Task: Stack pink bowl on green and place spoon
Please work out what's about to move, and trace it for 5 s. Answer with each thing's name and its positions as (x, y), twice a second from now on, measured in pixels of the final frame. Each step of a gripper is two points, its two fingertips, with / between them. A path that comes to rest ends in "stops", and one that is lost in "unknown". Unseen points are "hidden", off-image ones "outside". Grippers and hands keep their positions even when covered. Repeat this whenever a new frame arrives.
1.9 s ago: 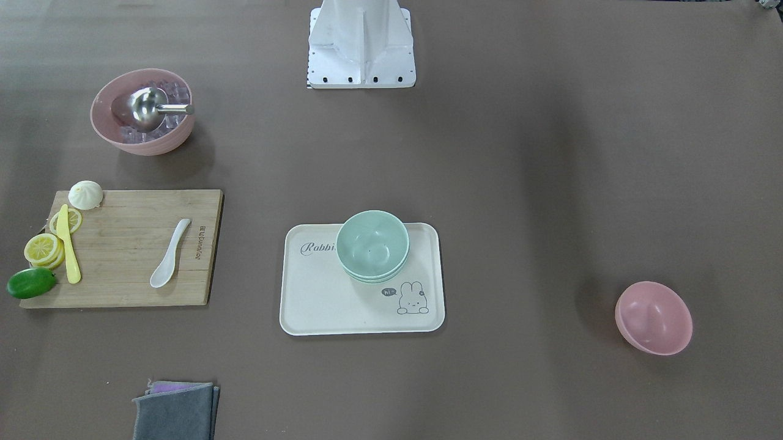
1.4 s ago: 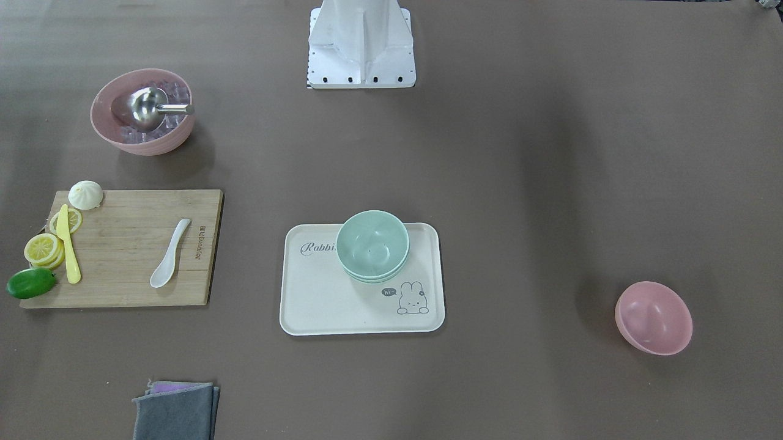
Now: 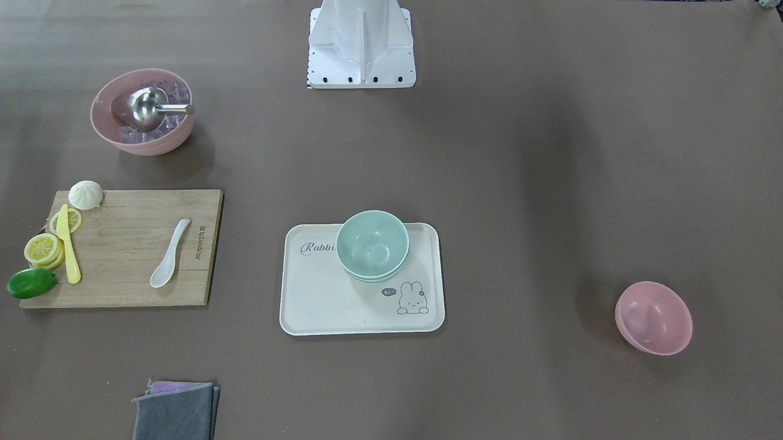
robot's left gripper: outside outside outside outside outside outside outside/(757, 261) (736, 310)/(693, 311) (713, 312)/(672, 315) (699, 312)/(671, 313) (678, 310)/(673, 310)

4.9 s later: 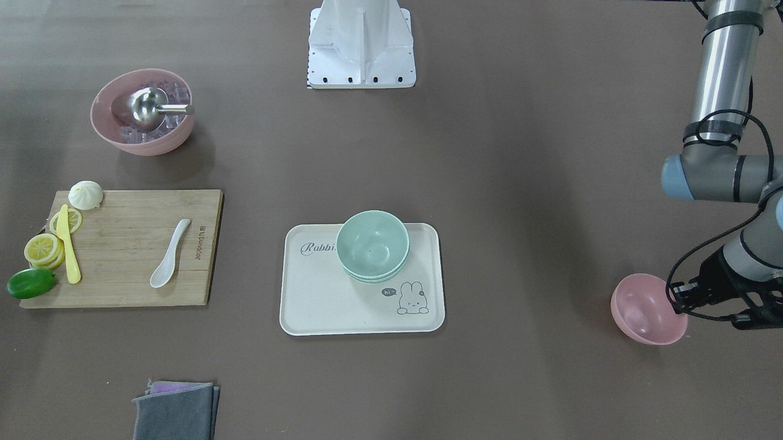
small pink bowl: (648, 309) (659, 309) (670, 309) (675, 310) (667, 314) (658, 317) (657, 318) (656, 318) (655, 318) (650, 317) (641, 317)
robot's left gripper: (680, 310)/(673, 311) (690, 310)/(688, 310) (709, 306)/(707, 306) (705, 306)/(703, 306) (694, 309)/(693, 310) (684, 310)/(682, 310) (683, 310)/(681, 311) stops
robot's right gripper: outside outside outside (98, 234)/(45, 232) (166, 246)/(117, 244) (188, 253)/(142, 253) (196, 252)/(155, 250) (197, 249)/(161, 244) (190, 248)/(162, 244) (184, 248)/(177, 246) (184, 247)/(177, 246)

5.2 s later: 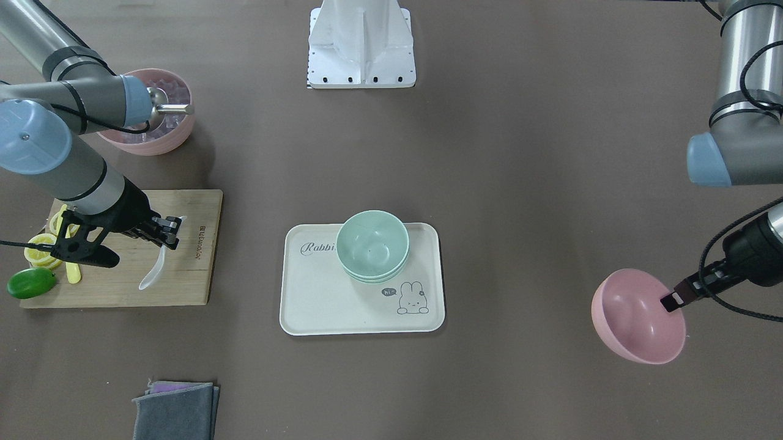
small pink bowl: (639, 317) (521, 279) (413, 244) (396, 238) (379, 231) (369, 229) (369, 233) stops
white soup spoon: (159, 259) (144, 266) (130, 271) (131, 271) (132, 271) (133, 271) (134, 271) (135, 270) (190, 256) (273, 235) (344, 214)
robot's left gripper: (659, 306)/(657, 307) (515, 255)/(513, 256) (439, 236)/(437, 237) (404, 227)/(402, 228) (402, 225)/(400, 225) (402, 226)/(400, 226) (403, 227)/(400, 227) (416, 231)/(392, 231) (437, 236)/(399, 237) (488, 247)/(453, 248) (509, 252)/(475, 254)
robot's right gripper: (178, 247)/(170, 246) (155, 257)/(147, 256) (150, 258)/(142, 257) (152, 258)/(144, 258) (152, 258)/(144, 258) (153, 258)/(144, 257) (153, 258)/(144, 257) (154, 257)/(146, 257) (168, 252)/(160, 252) (266, 235)/(258, 237) (371, 199)/(363, 199)

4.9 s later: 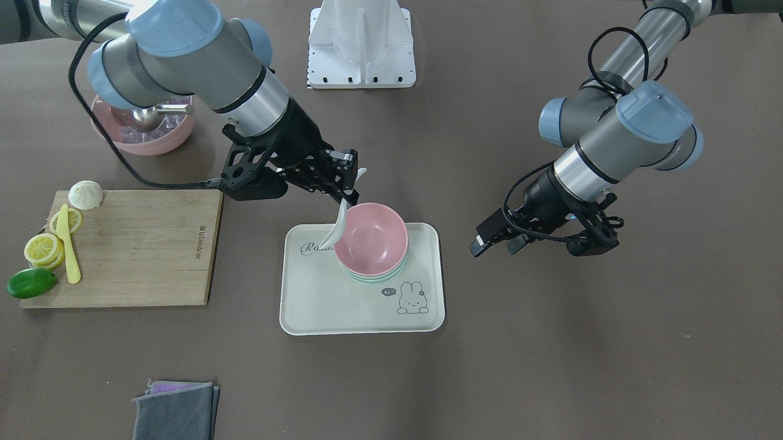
white soup spoon: (340, 218) (361, 199) (364, 198) (358, 207) (361, 219) (368, 232) stops
robot's left gripper: (507, 252)/(474, 253) (512, 254)/(479, 256) (513, 254)/(480, 257) (515, 254)/(483, 257) (516, 254)/(483, 257) (517, 254)/(484, 257) (570, 260)/(537, 260) (718, 266)/(676, 262) outside/(779, 233) outside outside
robot's right gripper: (356, 207)/(348, 208) (391, 185)/(383, 184) (386, 168)/(378, 167) (374, 185)/(366, 184) (371, 193)/(361, 193) (388, 193)/(342, 191) (324, 204)/(274, 202) (187, 200)/(132, 204) (57, 192)/outside outside outside

